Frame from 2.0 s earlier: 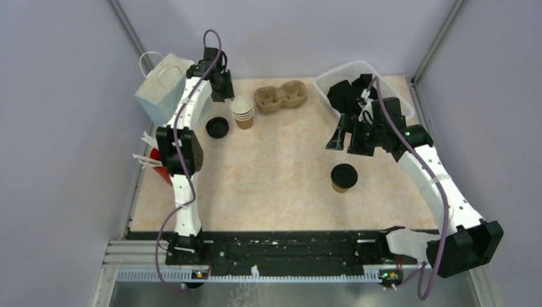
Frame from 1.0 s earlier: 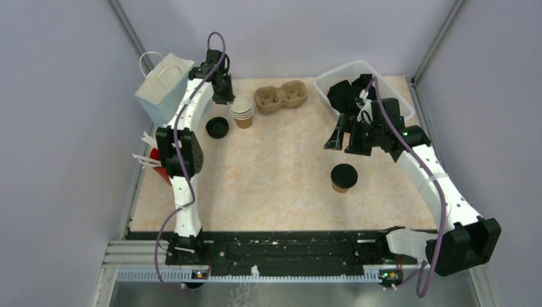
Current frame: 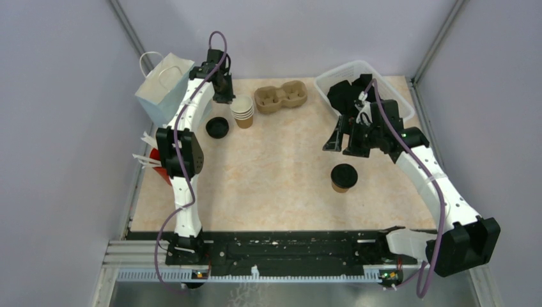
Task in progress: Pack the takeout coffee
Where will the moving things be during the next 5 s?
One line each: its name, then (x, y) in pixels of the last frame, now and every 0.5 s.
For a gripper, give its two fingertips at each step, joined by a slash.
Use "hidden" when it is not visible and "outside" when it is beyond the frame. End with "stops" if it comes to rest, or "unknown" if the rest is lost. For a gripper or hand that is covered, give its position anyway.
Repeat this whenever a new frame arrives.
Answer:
brown paper cup: (242, 109) (242, 109) (242, 109) (242, 109) (242, 109) (242, 109) (241, 109) (245, 109) (242, 105) (243, 88) (292, 165)
robot's left gripper: (229, 103)/(230, 102) (228, 103)/(229, 103) (228, 103)/(230, 103) (228, 103)/(230, 103) (229, 103)/(231, 103) (230, 104)/(230, 104) (230, 103)/(230, 103) (233, 105)/(233, 105) (229, 107)/(229, 107) (229, 86)/(229, 86) (282, 160)/(282, 160)
robot's right gripper: (325, 147)/(343, 152) (324, 148)/(342, 152) (324, 148)/(342, 152) (324, 148)/(342, 152) (324, 147)/(342, 151) (324, 147)/(342, 151) (324, 148)/(342, 152) (324, 150)/(341, 154) (324, 151)/(341, 155) (324, 152)/(341, 156) (334, 158)/(352, 159)

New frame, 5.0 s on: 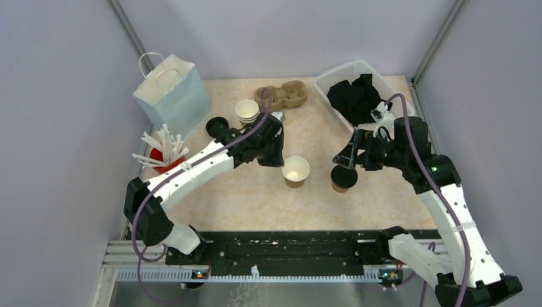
robot's left gripper: (282, 163)/(282, 163) (285, 175)/(285, 175) (248, 150)/(268, 149) (216, 119)/(230, 115) (223, 119)/(228, 118) (225, 122)/(228, 121) stops

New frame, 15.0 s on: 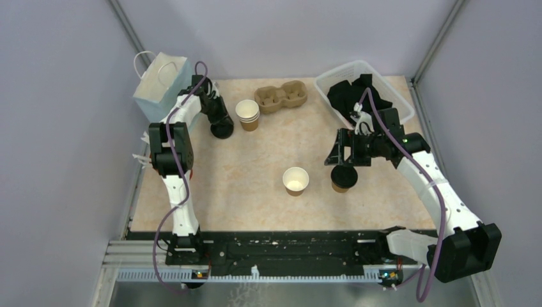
robot's left gripper: (231, 124)/(233, 123) (234, 124)/(234, 124) (234, 125)/(234, 125) (232, 126)/(232, 126) (228, 119)/(228, 119) (228, 112)/(228, 112) (226, 118)/(226, 118) (229, 118)/(229, 118) (228, 119)/(232, 120) (214, 121)/(222, 121) (217, 123)/(231, 123)

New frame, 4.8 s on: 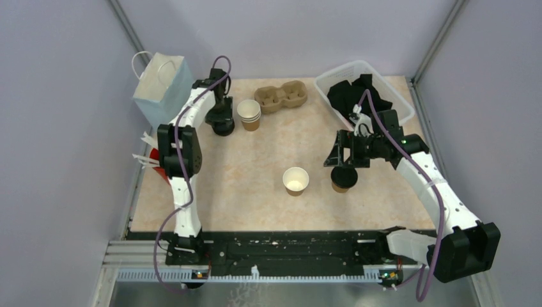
black cup lid: (223, 125) (223, 125) (223, 125) (223, 125) (224, 125) (224, 125) (224, 123) (225, 108) (254, 107) (282, 120) (288, 125)
robot's left gripper: (215, 126)/(227, 126) (226, 117)/(234, 117) (230, 121)/(236, 121) (231, 121)/(235, 121) (233, 124)/(235, 124) (234, 123)/(235, 123) (233, 122)/(233, 122) (225, 100)/(225, 100) (257, 99)/(257, 99) (278, 114)/(278, 114) (283, 116)/(283, 116)
robot's right gripper: (325, 164)/(342, 165) (325, 164)/(342, 165) (325, 164)/(342, 165) (325, 164)/(342, 165) (325, 164)/(342, 165) (325, 164)/(342, 165) (325, 164)/(342, 165) (325, 163)/(343, 165) (298, 145)/(310, 144) (289, 123)/(298, 126) (287, 123)/(298, 129)

